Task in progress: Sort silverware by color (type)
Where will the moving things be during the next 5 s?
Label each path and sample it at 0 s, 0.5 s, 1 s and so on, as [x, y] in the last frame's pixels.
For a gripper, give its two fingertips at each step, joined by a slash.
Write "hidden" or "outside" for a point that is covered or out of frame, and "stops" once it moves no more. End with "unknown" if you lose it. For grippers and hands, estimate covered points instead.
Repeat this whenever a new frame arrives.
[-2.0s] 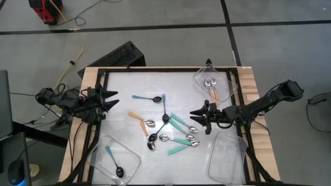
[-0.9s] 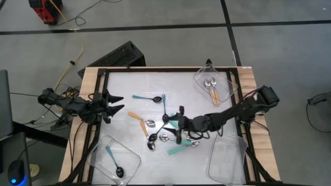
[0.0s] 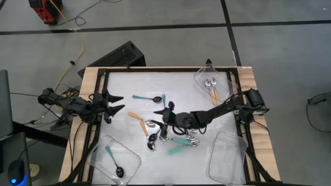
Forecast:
robot's right gripper: [151, 121]/[154, 112] [148, 121]/[150, 113] [142, 125]/[145, 114] [139, 120]/[143, 110] [138, 122]/[142, 112] [140, 122]/[144, 112] [142, 120]/[145, 112] [140, 122]/[143, 113] [139, 121]/[143, 111] [140, 118]/[144, 108] [144, 118]/[148, 108]

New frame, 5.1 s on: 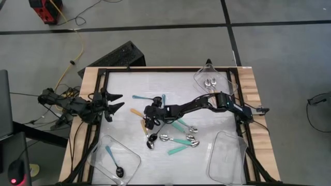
orange-handled spoon: [143, 116] [144, 114] [145, 112] [145, 112] [143, 107] [141, 101] [166, 91] [191, 82] [205, 79] [210, 80] [213, 83]
robot's right gripper: [144, 117]/[148, 108] [145, 116]/[148, 110] [147, 113]/[148, 112] [147, 113]/[148, 112] [143, 112]/[144, 111] [144, 104]/[144, 102] [161, 92]/[161, 90] [191, 81]/[192, 80] [208, 79]/[209, 79] [215, 81]/[217, 81] [213, 84]/[214, 84]

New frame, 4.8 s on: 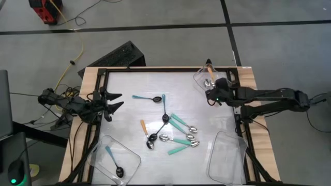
orange-handled spoon: [214, 81] [213, 84] [212, 87] [214, 88] [216, 90] [216, 90] [215, 89] stops
robot's right gripper: [215, 83]/[216, 83] [214, 86]/[216, 85] [212, 90]/[213, 89] [216, 88]/[217, 88] [217, 90]/[218, 90] [217, 92]/[219, 91] [215, 92]/[219, 90] [206, 82]/[210, 80] [213, 81]/[215, 78] [214, 108]/[213, 103] [197, 109]/[198, 103]

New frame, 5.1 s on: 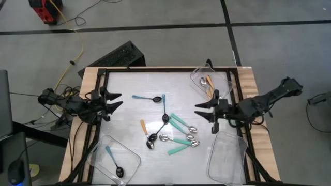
robot's left gripper: [122, 95]/[123, 102] [123, 97]/[123, 104] [123, 97]/[123, 104] [123, 98]/[123, 105] [124, 100]/[124, 108] [124, 100]/[124, 107] [125, 101]/[125, 108] [134, 117]/[133, 124] [143, 124]/[141, 131] [148, 124]/[143, 132] [148, 129]/[142, 135]
robot's right gripper: [195, 111]/[195, 105] [189, 120]/[190, 113] [178, 130]/[178, 123] [172, 134]/[173, 128] [173, 132]/[174, 126] [171, 124]/[172, 118] [169, 126]/[171, 117] [168, 126]/[170, 118] [168, 128]/[171, 120] [168, 130]/[170, 121] [168, 131]/[170, 123]

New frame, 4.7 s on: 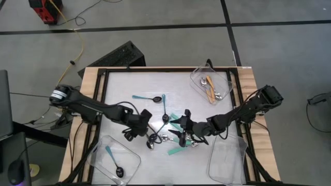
orange-handled spoon: [147, 135] [147, 135] [147, 135] [148, 134] [148, 131] [149, 128] [150, 126] [151, 122] [156, 117] [158, 116] [162, 116]
blue-handled black spoon: [158, 131] [158, 131] [158, 131] [159, 130] [160, 127] [163, 124] [165, 122] stops
robot's left gripper: [149, 126]/[143, 133] [149, 130]/[143, 136] [149, 131]/[145, 134] [147, 132]/[145, 133] [148, 129]/[148, 130] [149, 129]/[148, 130] [151, 127]/[151, 128] [158, 119]/[158, 120] [157, 113]/[157, 114] [158, 113]/[158, 114] [162, 113]/[162, 114]
robot's right gripper: [168, 130]/[170, 122] [168, 131]/[170, 123] [168, 132]/[170, 123] [168, 133]/[170, 124] [168, 132]/[170, 123] [172, 133]/[174, 124] [185, 131]/[186, 122] [184, 132]/[186, 123] [172, 129]/[174, 118] [167, 122]/[169, 110] [164, 121]/[166, 109]

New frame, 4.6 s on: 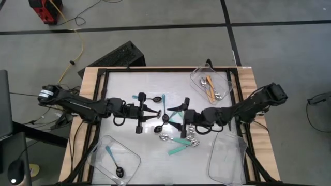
orange-handled spoon: [158, 116] [163, 116] [164, 115] [164, 115] [167, 115] [168, 114] [168, 114] [174, 107] [182, 98] [191, 87] [201, 79]
robot's left gripper: [160, 113]/[160, 115] [163, 113]/[163, 115] [164, 112]/[164, 114] [164, 112]/[164, 114] [166, 110]/[166, 112] [167, 111]/[167, 113] [167, 111]/[167, 113] [167, 109]/[167, 115] [161, 103]/[162, 110] [151, 97]/[152, 105] [148, 98]/[149, 105]
robot's right gripper: [165, 121]/[167, 109] [164, 120]/[166, 107] [164, 118]/[165, 106] [163, 117]/[165, 105] [163, 116]/[165, 104] [163, 116]/[165, 106] [164, 112]/[164, 110] [164, 113]/[165, 111] [174, 104]/[174, 102] [189, 85]/[190, 84] [203, 76]/[205, 75]

